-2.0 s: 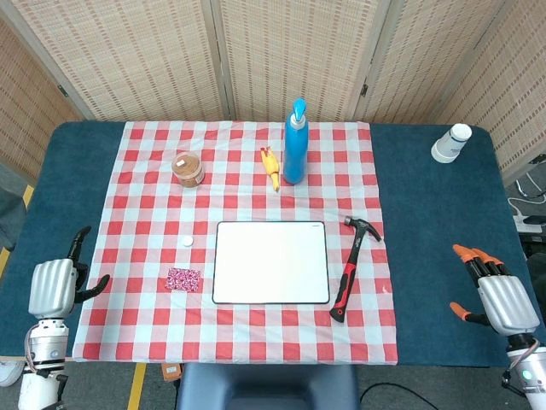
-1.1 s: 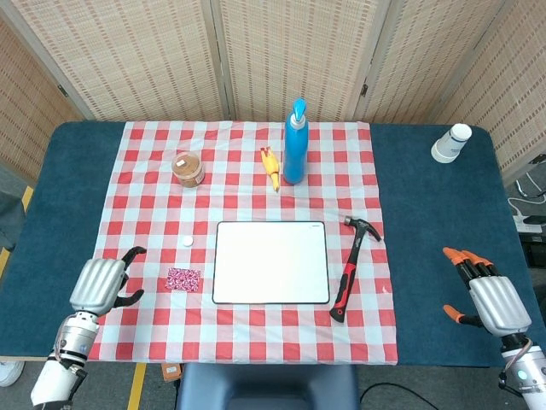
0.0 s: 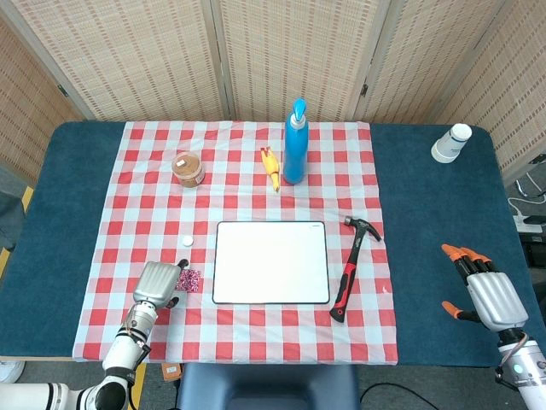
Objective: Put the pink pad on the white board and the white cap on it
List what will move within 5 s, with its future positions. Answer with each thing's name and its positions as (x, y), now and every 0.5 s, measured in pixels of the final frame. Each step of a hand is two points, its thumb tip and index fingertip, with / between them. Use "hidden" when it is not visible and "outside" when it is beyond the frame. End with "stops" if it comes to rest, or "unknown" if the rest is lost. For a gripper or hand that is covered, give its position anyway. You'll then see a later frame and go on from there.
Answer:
pink patterned pad: (183, 279) (183, 279) (183, 279) (183, 279) (183, 279) (192, 270) (230, 267) (253, 265) (263, 262) stops
left robot hand: (177, 298)/(186, 261) (178, 298)/(187, 262) (178, 296)/(187, 262) (180, 294)/(187, 262) (182, 290)/(187, 261) (188, 280)/(195, 252) (229, 276)/(237, 250) (253, 273)/(262, 247) (263, 271)/(272, 244) (251, 263)/(259, 233) (205, 248)/(213, 224)
right robot hand: (443, 302)/(443, 245) (447, 301)/(449, 243) (448, 300)/(450, 243) (448, 300)/(450, 243) (448, 300)/(450, 243) (448, 300)/(450, 243) (451, 298)/(454, 240) (454, 296)/(460, 238) (457, 295)/(463, 237) (456, 295)/(461, 237) (452, 296)/(457, 238)

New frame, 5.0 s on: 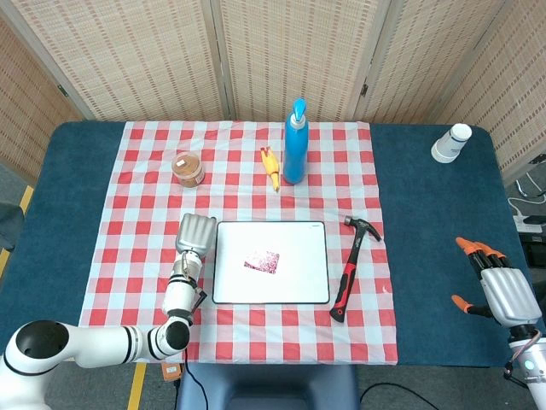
left robot hand: (205, 248)/(213, 224) (189, 245)/(195, 224) (185, 245)/(189, 229) (186, 245)/(189, 233) (188, 245)/(192, 233) (201, 246)/(206, 234) (244, 258)/(251, 247) (262, 264)/(270, 253) (261, 263)/(270, 248) (249, 260)/(258, 234) (200, 257)/(202, 211)

